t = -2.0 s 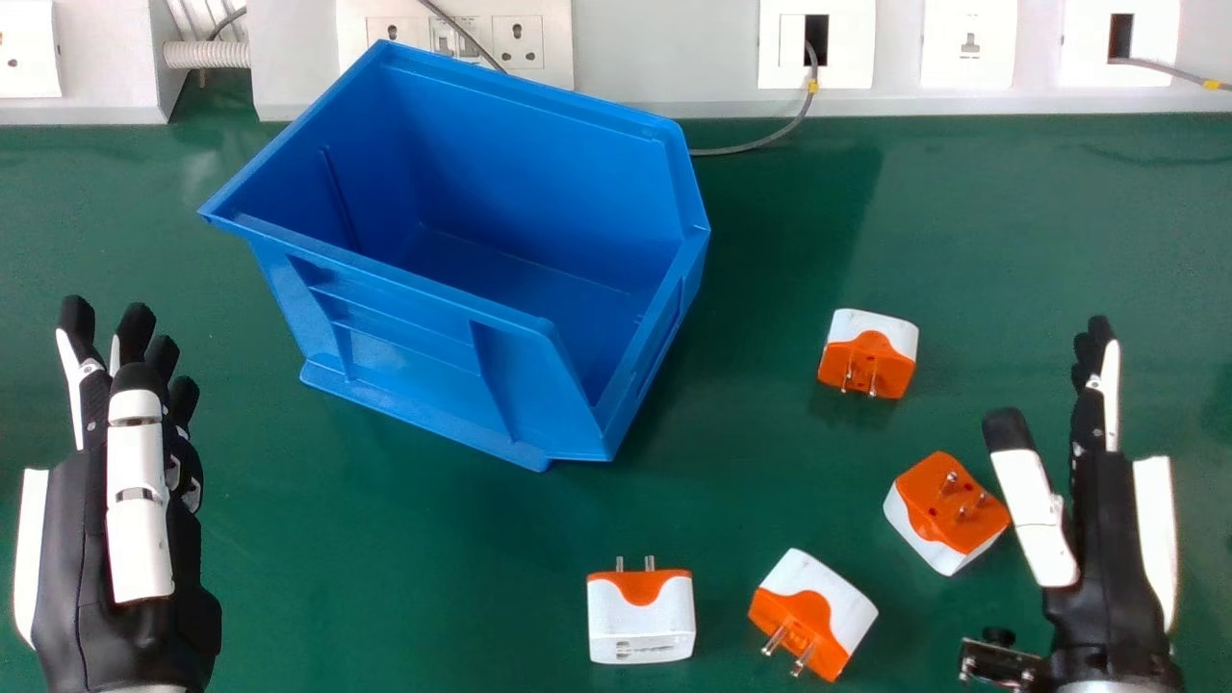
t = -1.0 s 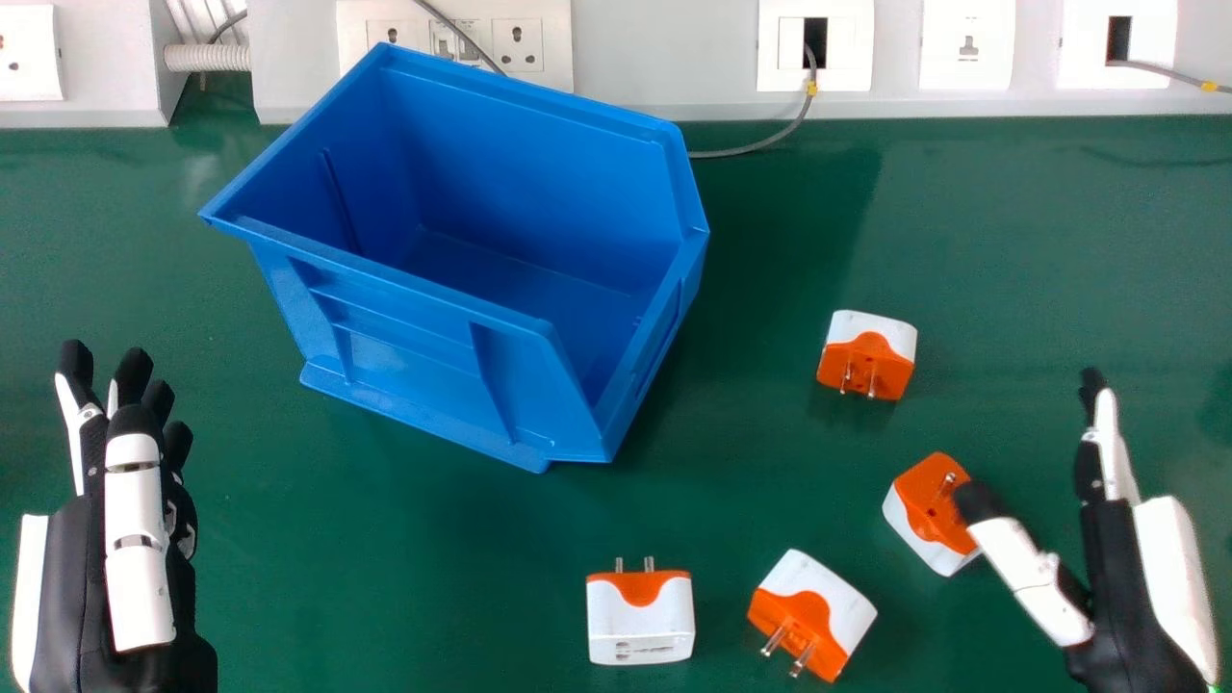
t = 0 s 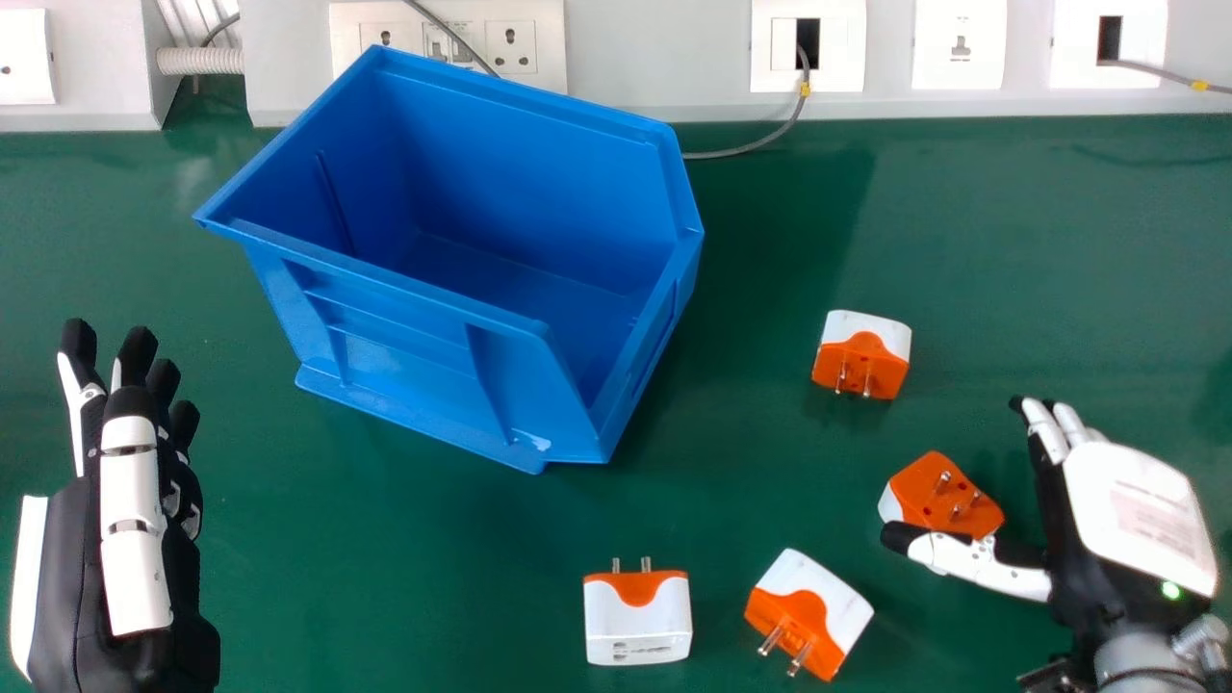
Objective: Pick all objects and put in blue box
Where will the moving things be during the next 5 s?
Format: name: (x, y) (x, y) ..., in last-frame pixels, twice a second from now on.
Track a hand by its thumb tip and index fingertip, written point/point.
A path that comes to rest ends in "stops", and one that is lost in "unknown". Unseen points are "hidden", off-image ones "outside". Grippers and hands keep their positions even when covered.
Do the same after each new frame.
orange and white plug adapter: (941, 512) (946, 496) (959, 491) (968, 493) (965, 494) (958, 493) (951, 491) (949, 489) (937, 483) (930, 454) (927, 463)
right robot hand: (891, 535)/(1016, 404) (881, 522)/(1004, 387) (894, 542)/(998, 396) (924, 568)/(1014, 433) (926, 566)/(1024, 417) (921, 564)/(1016, 415) (914, 562)/(1003, 416) (907, 560)/(986, 423) (901, 543)/(959, 414) (924, 522)/(957, 400) (939, 527)/(958, 415)

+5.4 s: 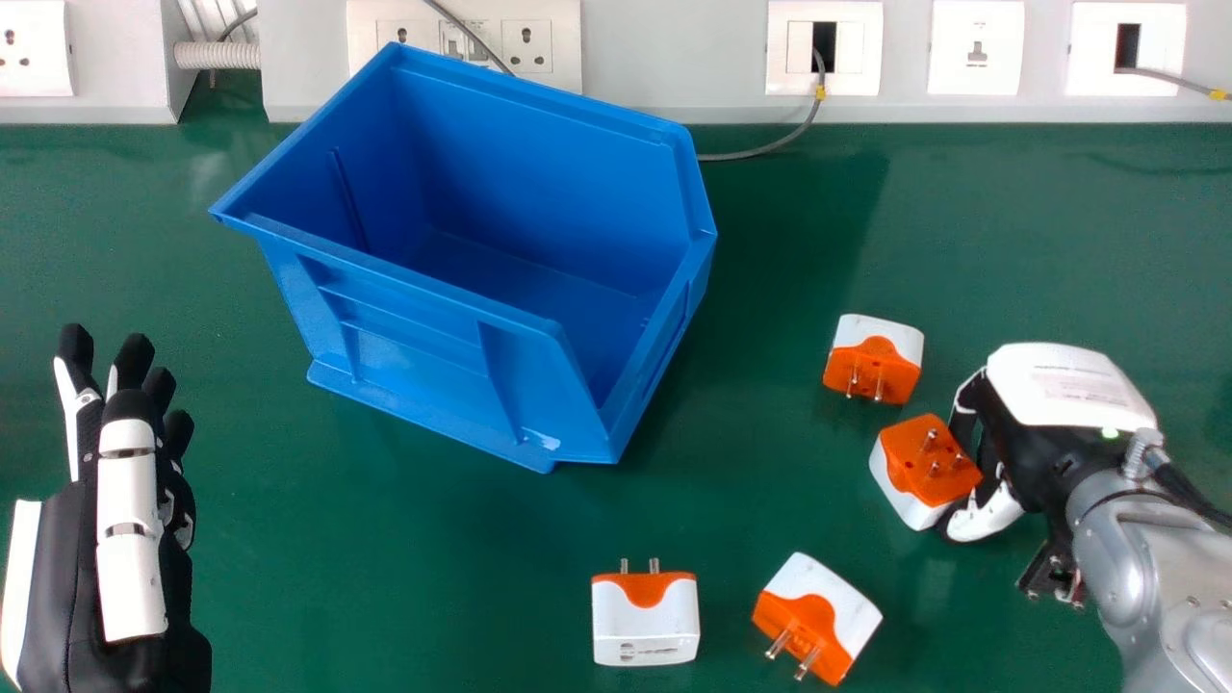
orange and white plug adapter: (924, 470) (924, 475) (923, 476) (921, 475) (911, 464) (896, 435) (916, 440) (936, 445) (954, 447) stops
left robot hand: (127, 398)/(75, 333) (126, 398)/(74, 333) (125, 399)/(73, 334) (129, 400)/(76, 335) (133, 397)/(80, 332) (133, 396)/(84, 333) (131, 390)/(85, 325) (134, 386)/(88, 321) stops
right robot hand: (951, 531)/(959, 427) (955, 532)/(957, 425) (920, 535)/(961, 425) (872, 530)/(962, 425) (843, 502)/(948, 411) (843, 479)/(927, 380) (881, 486)/(922, 373) (945, 509)/(972, 393) (1014, 533)/(1034, 418) (1055, 537)/(1073, 427) (1030, 523)/(1052, 415)

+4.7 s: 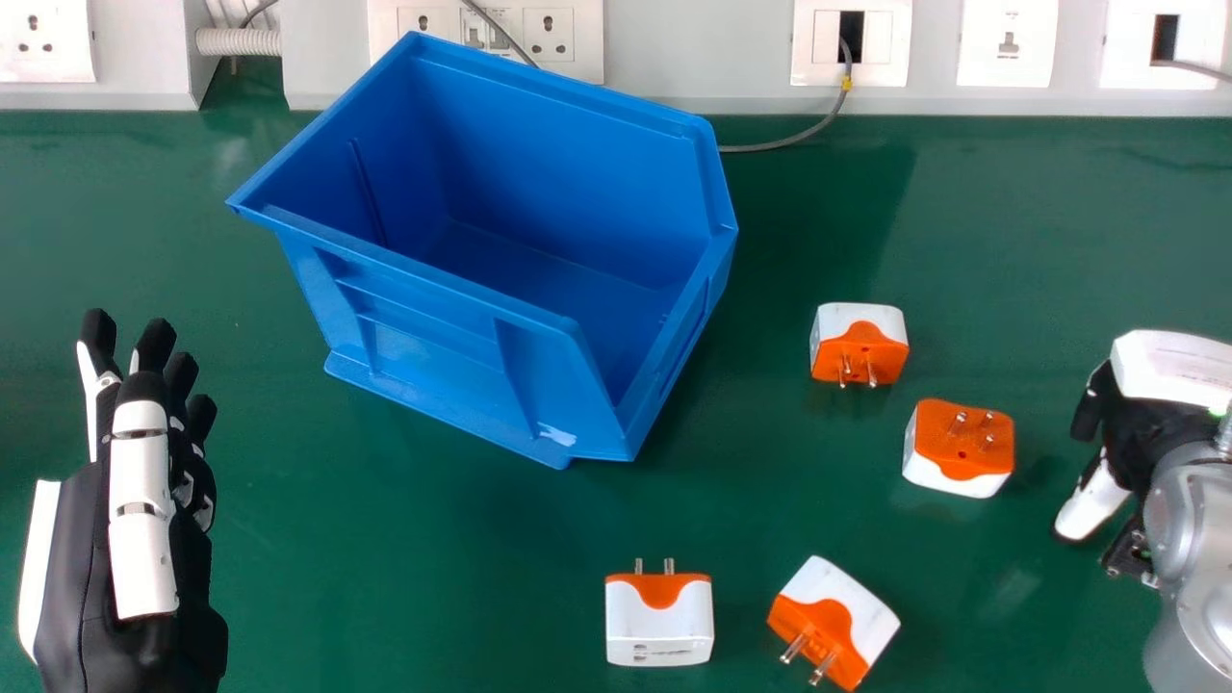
orange and white plug adapter: (959, 449) (961, 449) (959, 449) (960, 449) (958, 452) (957, 457) (958, 460) (996, 446) (1019, 428) (1028, 428) (1017, 412)
left robot hand: (142, 379)/(96, 316) (142, 383)/(96, 320) (142, 386)/(95, 324) (141, 392)/(91, 332) (128, 394)/(79, 332) (123, 393)/(75, 330) (126, 392)/(78, 328) (128, 393)/(75, 328) (123, 399)/(70, 335) (126, 392)/(77, 329) (136, 388)/(86, 327)
right robot hand: (1065, 533)/(1082, 427) (1007, 516)/(1032, 406) (938, 517)/(985, 358) (904, 533)/(959, 345) (903, 524)/(936, 382) (907, 514)/(925, 402) (911, 509)/(924, 405) (951, 489)/(958, 396) (959, 465)/(980, 368) (957, 465)/(986, 361) (944, 447)/(977, 342)

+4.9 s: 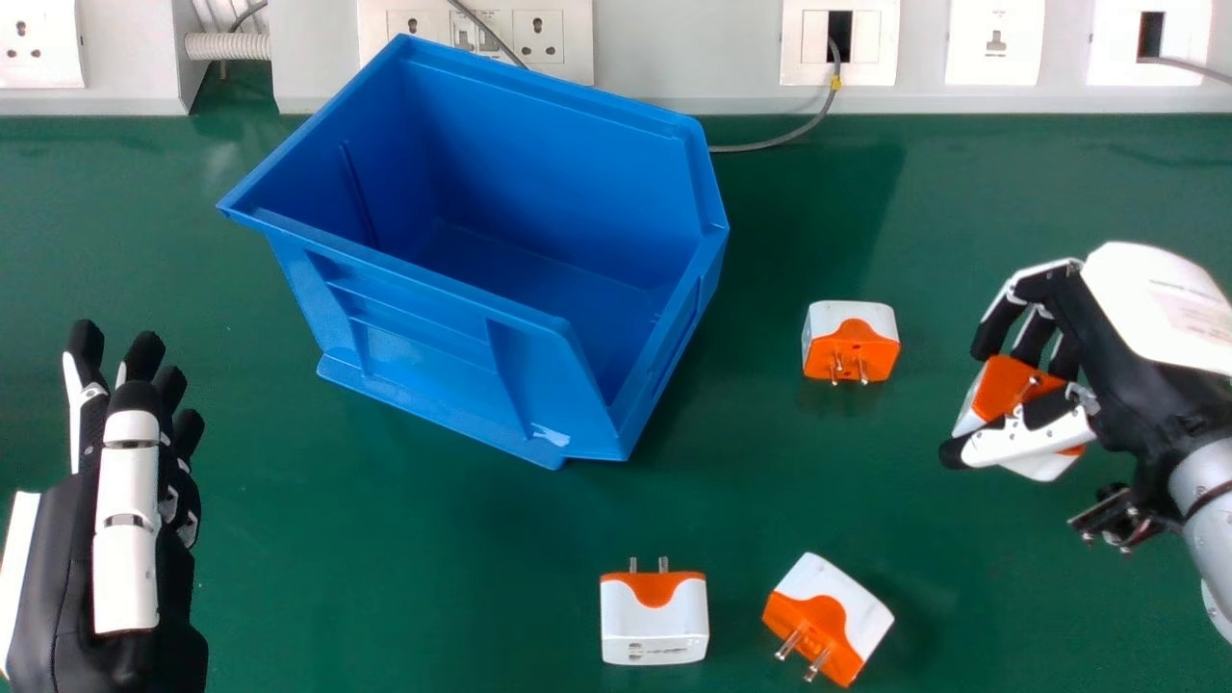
orange and white plug adapter: (1022, 418) (997, 389) (834, 241) (656, 177) (594, 190) (590, 246) (584, 323) (584, 332) (587, 334) (579, 338) (579, 341)
left robot hand: (135, 389)/(85, 327) (139, 387)/(90, 325) (146, 383)/(96, 320) (142, 392)/(91, 328) (138, 403)/(84, 339) (138, 402)/(80, 337) (140, 397)/(82, 334) (147, 384)/(90, 319) (163, 364)/(109, 301) (192, 366)/(128, 307) (201, 380)/(133, 320)
right robot hand: (949, 452)/(982, 348) (924, 427)/(957, 318) (768, 295)/(795, 144) (599, 228)/(613, 109) (543, 236)/(551, 132) (526, 255)/(544, 138) (475, 239)/(526, 72) (484, 151)/(570, 0) (632, 139)/(746, 30) (805, 392)/(913, 191) (780, 602)/(880, 383)

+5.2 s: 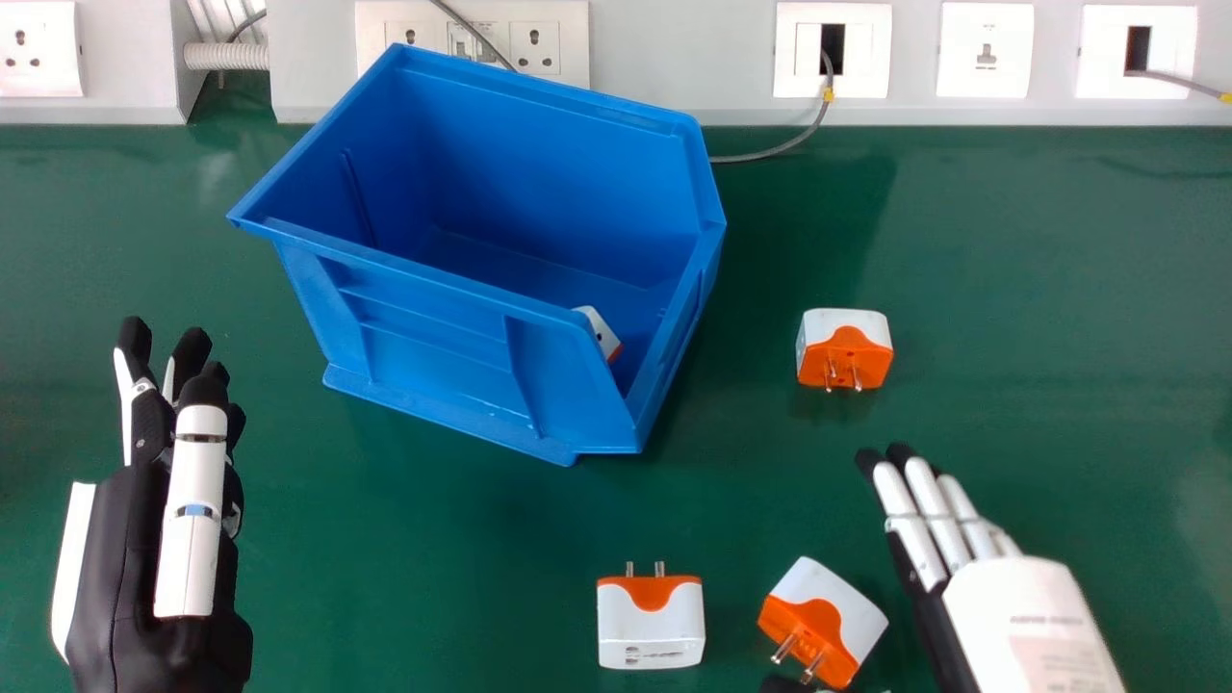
orange and white plug adapter: (822, 622) (819, 619) (814, 613) (809, 594) (821, 556) (835, 551) (839, 572) (876, 545) (860, 387) (753, 275) (672, 233)
left robot hand: (204, 385)/(135, 325) (194, 382)/(126, 323) (184, 379)/(118, 321) (169, 379)/(110, 321) (159, 376)/(102, 316) (154, 371)/(97, 310) (156, 370)/(98, 308) (162, 370)/(100, 308) (168, 373)/(106, 311) (164, 375)/(101, 313) (158, 383)/(96, 320)
right robot hand: (770, 685)/(866, 460) (766, 689)/(857, 480) (762, 686)/(845, 497) (767, 656)/(834, 498) (787, 609)/(844, 502) (802, 617)/(858, 507) (807, 639)/(864, 527) (843, 614)/(899, 500) (834, 455)/(884, 341) (737, 344)/(778, 227) (664, 301)/(696, 182)

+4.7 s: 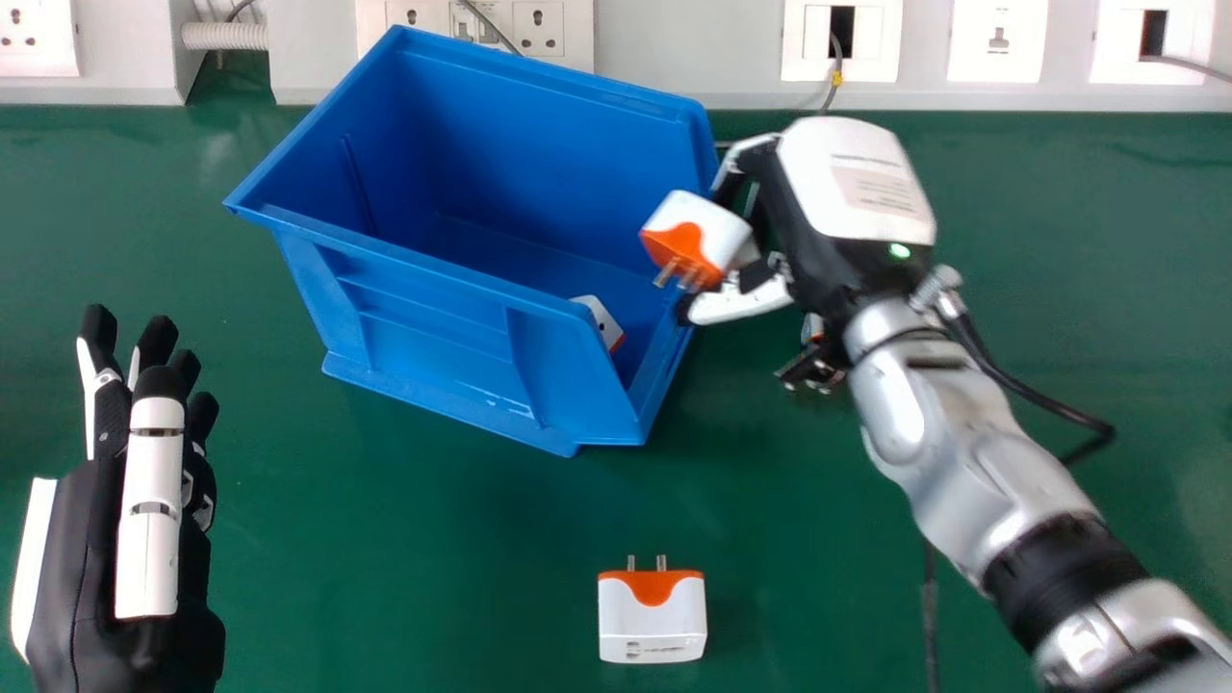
orange and white plug adapter: (695, 241) (657, 228) (619, 216) (581, 204) (535, 256) stops
left robot hand: (160, 375)/(96, 312) (157, 388)/(96, 325) (153, 400)/(95, 339) (150, 412)/(94, 352) (150, 418)/(96, 356) (150, 414)/(96, 352) (164, 399)/(109, 336) (171, 393)/(115, 330) (171, 398)/(114, 337) (170, 408)/(112, 346) (169, 416)/(110, 354)
right robot hand: (683, 310)/(720, 191) (651, 296)/(681, 176) (618, 282)/(642, 161) (585, 268)/(603, 146) (516, 202)/(591, 83) (524, 162)/(604, 13) (643, 182)/(731, 22) (801, 252)/(884, 87) (863, 317)/(928, 150) (846, 358)/(887, 185) (832, 391)/(855, 214)

